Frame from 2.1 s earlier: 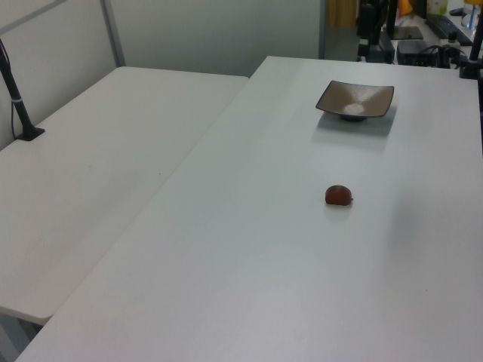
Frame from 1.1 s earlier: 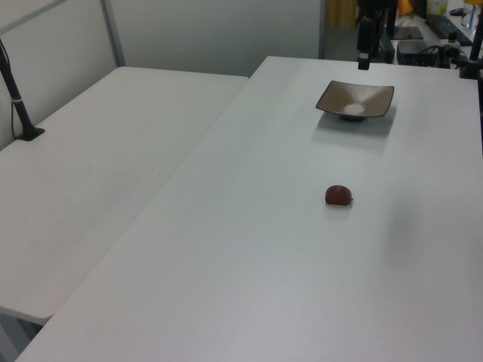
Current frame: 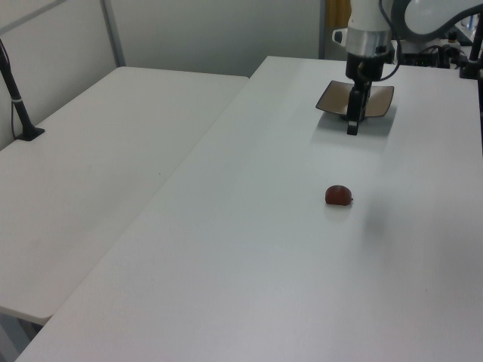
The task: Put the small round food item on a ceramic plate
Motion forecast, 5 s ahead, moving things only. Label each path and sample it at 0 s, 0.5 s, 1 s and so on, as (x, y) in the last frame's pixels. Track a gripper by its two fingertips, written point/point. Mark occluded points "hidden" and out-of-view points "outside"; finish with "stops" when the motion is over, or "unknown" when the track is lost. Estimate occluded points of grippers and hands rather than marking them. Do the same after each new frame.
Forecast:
small round reddish-brown food item: (339, 195) (339, 195) (339, 195) (339, 195) (339, 195) (339, 196) (339, 194) (334, 188) (327, 146) (326, 102) (330, 71)
gripper: (359, 120)/(352, 135) (349, 150)/(344, 168) (344, 163)/(339, 181) (343, 175)/(337, 194) (344, 184)/(340, 204) (343, 191)/(340, 205) (342, 196)/(341, 202) (338, 192)/(337, 197) (331, 153)/(329, 158) (331, 105)/(327, 109) (335, 72)/(331, 75)

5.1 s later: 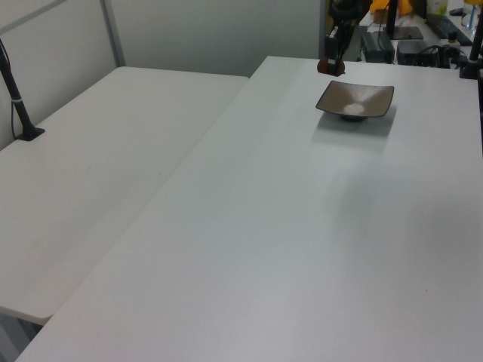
small round reddish-brown food item: (331, 67) (341, 58) (351, 53) (350, 64) (348, 84) (353, 99) (354, 105) stops
gripper: (335, 71)/(332, 74) (346, 61)/(344, 65) (353, 56)/(351, 60) (354, 65)/(352, 70) (352, 87)/(350, 92) (357, 103)/(355, 108) (359, 102)/(356, 111) (360, 89)/(355, 104) (369, 40)/(363, 54) (393, 18)/(385, 29) (380, 37)/(368, 44)

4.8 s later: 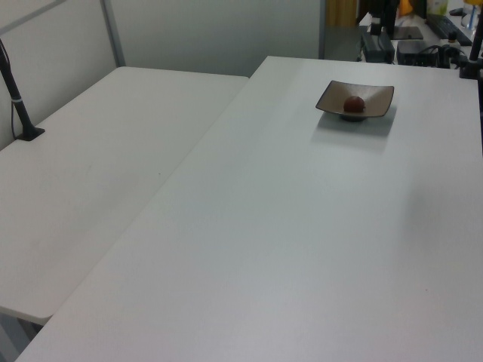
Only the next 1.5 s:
gripper: (387, 28)/(376, 36) (375, 46)/(365, 54) (374, 50)/(367, 58) (371, 46)/(367, 58)

